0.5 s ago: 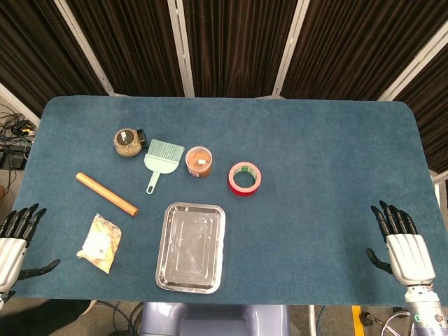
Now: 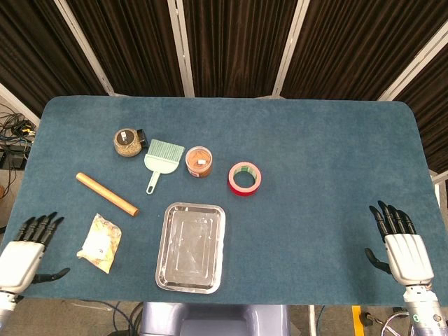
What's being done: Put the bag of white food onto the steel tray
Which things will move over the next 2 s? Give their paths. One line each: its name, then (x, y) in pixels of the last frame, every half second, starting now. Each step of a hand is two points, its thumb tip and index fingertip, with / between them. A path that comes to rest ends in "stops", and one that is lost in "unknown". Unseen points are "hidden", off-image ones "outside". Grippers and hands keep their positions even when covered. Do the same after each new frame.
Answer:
bag of white food: (100, 244) (100, 244) (108, 251) (142, 241) (185, 255)
left robot hand: (69, 270)/(63, 218) (95, 273)/(101, 225) (118, 261)/(117, 231) (147, 247)/(146, 210) (170, 244)/(178, 197)

